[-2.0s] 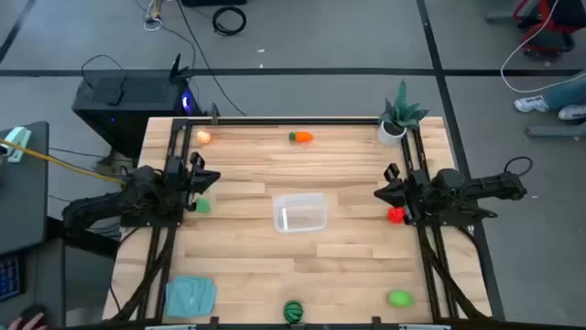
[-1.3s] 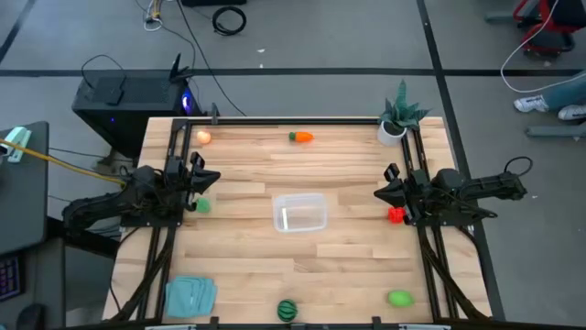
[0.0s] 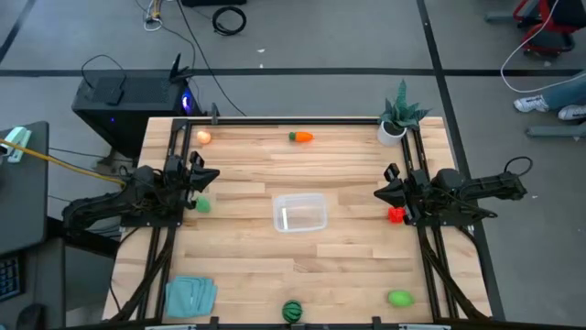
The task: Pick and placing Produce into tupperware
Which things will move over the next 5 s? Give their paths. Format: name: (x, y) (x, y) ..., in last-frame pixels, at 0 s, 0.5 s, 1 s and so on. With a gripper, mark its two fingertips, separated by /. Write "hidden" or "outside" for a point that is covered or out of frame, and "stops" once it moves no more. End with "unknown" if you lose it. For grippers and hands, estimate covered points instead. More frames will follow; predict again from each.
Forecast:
robot's left gripper: (220, 171)/(220, 172) (220, 155)/(220, 155) (227, 153)/(227, 153) (223, 172)/(223, 172) (211, 189)/(211, 189) (203, 194)/(212, 193) (199, 197)/(215, 198) (192, 199)/(209, 200) (190, 201)/(206, 202) (189, 204)/(205, 205) (196, 206)/(212, 207)

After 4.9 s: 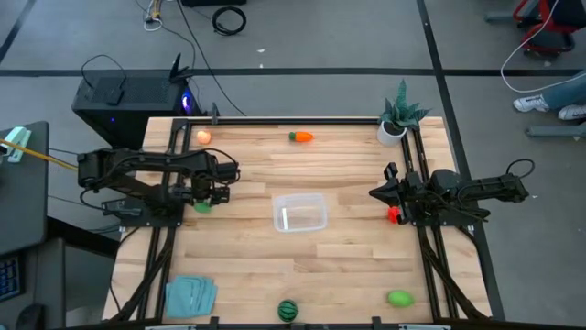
green toy vegetable: (202, 205) (205, 204) (212, 200) (218, 196) (231, 183) (249, 177) (270, 185) (283, 199) (287, 210) (288, 216) (288, 219)
robot's left gripper: (194, 206)/(210, 207) (200, 207)/(213, 207) (201, 207)/(213, 207) (215, 199)/(228, 200) (232, 184)/(244, 186) (247, 179)/(259, 182) (272, 184)/(283, 191) (279, 203)/(289, 212) (281, 207)/(289, 217) (286, 210)/(288, 223) (287, 212)/(289, 224)

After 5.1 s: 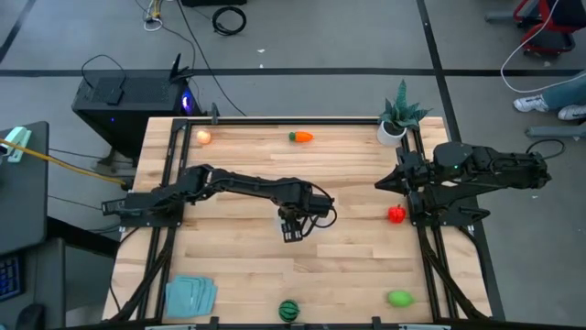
robot's left gripper: (287, 212)/(289, 225) (288, 214)/(290, 228) (288, 214)/(289, 229) (294, 204)/(297, 218) (282, 184)/(291, 196) (275, 144)/(282, 156) (269, 135)/(275, 146) (266, 127)/(273, 137) stops
robot's right gripper: (375, 188)/(374, 186) (375, 188)/(374, 187) (375, 188)/(374, 187) (384, 184)/(384, 183) (393, 181)/(393, 181) (375, 178)/(375, 178) (339, 156)/(339, 156) (318, 130)/(318, 130) (312, 128)/(313, 127) (307, 129)/(309, 119) (307, 141)/(308, 129)

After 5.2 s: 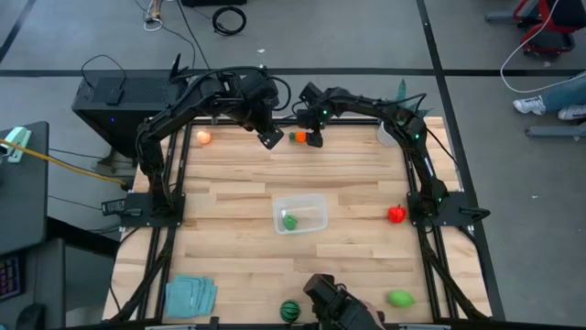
orange toy carrot: (301, 137) (301, 137) (301, 136) (299, 135) (299, 131) (298, 138) (296, 169) (296, 197) (294, 204) (294, 206) (295, 209)
robot's left gripper: (267, 126)/(275, 134) (267, 126)/(275, 134) (267, 126)/(275, 134) (267, 126)/(275, 134) (267, 126)/(275, 133) (261, 120)/(268, 130) (242, 120)/(247, 131) (244, 134)/(248, 147) (246, 144)/(249, 156) stops
robot's right gripper: (305, 141)/(306, 130) (302, 142)/(302, 130) (301, 147)/(302, 136) (301, 145)/(302, 139) (301, 138)/(302, 132) (303, 143)/(305, 137) (300, 181)/(301, 173) (301, 213)/(301, 205) (299, 211)/(299, 203) (299, 214)/(299, 206) (298, 217)/(298, 206)

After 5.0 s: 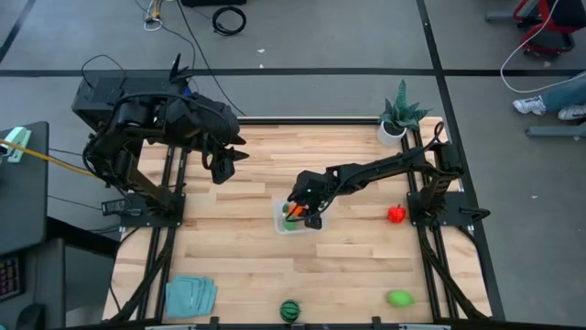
robot's left gripper: (246, 144)/(249, 156) (245, 144)/(249, 156) (241, 139)/(247, 148) (252, 158)/(258, 167) (261, 167)/(268, 176) stops
robot's right gripper: (298, 217)/(298, 206) (297, 216)/(298, 205) (310, 193)/(312, 184) (341, 189)/(341, 189) (384, 224)/(384, 224) (400, 242)/(400, 242) (402, 240)/(403, 239) (399, 236)/(409, 231) (391, 225)/(405, 220) (383, 222)/(398, 219) (381, 223)/(396, 223)

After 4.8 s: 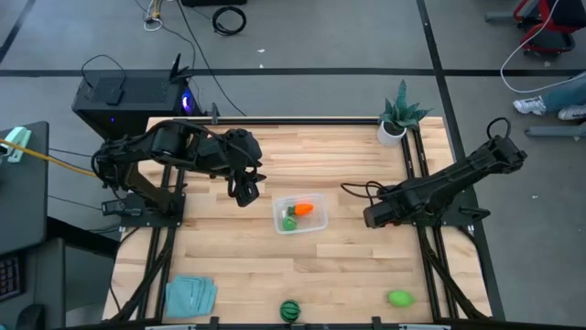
robot's right gripper: (381, 224)/(396, 222) (390, 214)/(405, 214) (388, 213)/(403, 213) (387, 217)/(406, 215) (384, 216)/(405, 216) (371, 216)/(392, 217) (374, 206)/(394, 214) (374, 204)/(394, 212) (372, 206)/(389, 212) (371, 205)/(388, 209) (371, 205)/(387, 207)

